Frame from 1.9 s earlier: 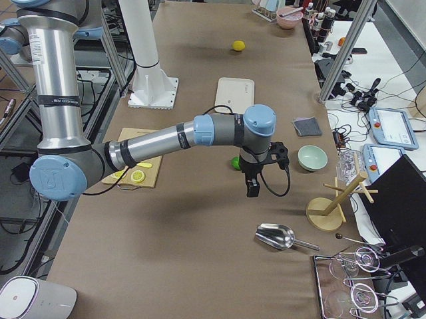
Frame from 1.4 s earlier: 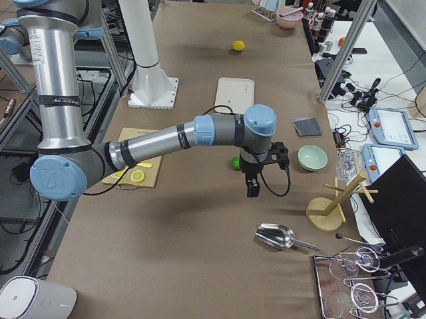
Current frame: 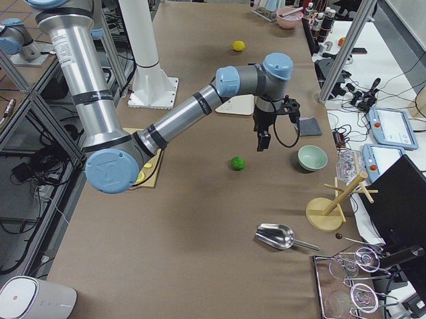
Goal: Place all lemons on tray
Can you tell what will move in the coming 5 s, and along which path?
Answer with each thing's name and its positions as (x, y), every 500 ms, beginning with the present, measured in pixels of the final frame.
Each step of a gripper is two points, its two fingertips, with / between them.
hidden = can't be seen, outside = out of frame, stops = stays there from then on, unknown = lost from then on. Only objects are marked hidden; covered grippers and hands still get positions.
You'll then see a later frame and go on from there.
robot's left gripper: (250, 4)/(249, 8) (249, 10)/(249, 15) (244, 21)/(242, 26) (245, 29)/(243, 35) (244, 37)/(243, 43) (242, 38)/(241, 44) (240, 39)/(239, 45) (239, 41)/(238, 47) (237, 44)/(237, 50) stops
robot's right gripper: (256, 132)/(259, 150) (250, 121)/(253, 137) (247, 122)/(248, 138) (244, 128)/(245, 143) (247, 137)/(248, 152) (250, 143)/(251, 158) (252, 151)/(253, 165) (246, 149)/(245, 163) (238, 153)/(238, 167) (236, 160)/(236, 173) (236, 161)/(236, 173)

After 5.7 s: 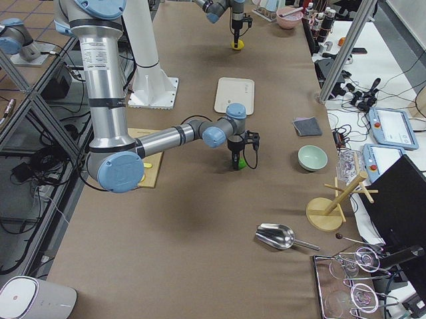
green lime: (239, 162) (240, 139) (241, 118) (240, 108) (239, 99) (238, 90) (240, 95) (238, 99) (235, 102) stops
yellow lemon: (237, 45) (241, 39) (245, 35) (240, 46) (234, 57) (229, 68) (231, 77) hidden hidden hidden hidden
robot's left gripper: (235, 45)/(234, 49) (236, 41)/(235, 45) (242, 35)/(243, 40) (238, 46)/(239, 52) (231, 57)/(232, 63) (227, 67)/(228, 73) (229, 77)/(231, 83) (231, 78)/(233, 84) (231, 79)/(233, 85) (232, 79)/(233, 85) (233, 75)/(235, 83)
robot's right gripper: (236, 160)/(236, 168) (236, 147)/(235, 155) (237, 114)/(236, 122) (237, 97)/(236, 104) (235, 88)/(234, 93) (236, 89)/(235, 94) (238, 94)/(237, 100) (236, 98)/(235, 103) (234, 102)/(233, 107) (233, 102)/(232, 109) (235, 97)/(234, 106)

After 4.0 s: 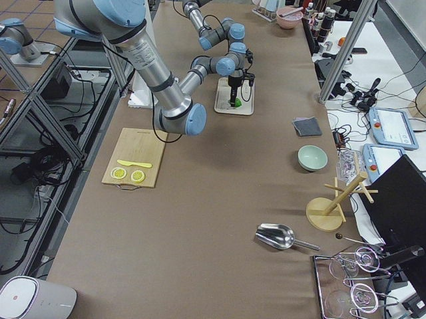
robot's left gripper: (231, 79)/(233, 85) (232, 79)/(233, 85) (233, 75)/(235, 83) (237, 57)/(239, 64) (246, 31)/(246, 38) (246, 14)/(245, 20) (241, 7)/(240, 13) (232, 7)/(231, 12) (230, 5)/(228, 10) (230, 1)/(228, 6) outside/(227, 4)
robot's right gripper: (234, 102)/(233, 107) (233, 102)/(232, 109) (235, 97)/(234, 106) (237, 87)/(236, 96) (242, 106)/(243, 118) (243, 139)/(247, 154) (225, 169)/(228, 188) (211, 185)/(214, 206) (210, 190)/(213, 212) (209, 193)/(212, 216) (211, 193)/(213, 216)

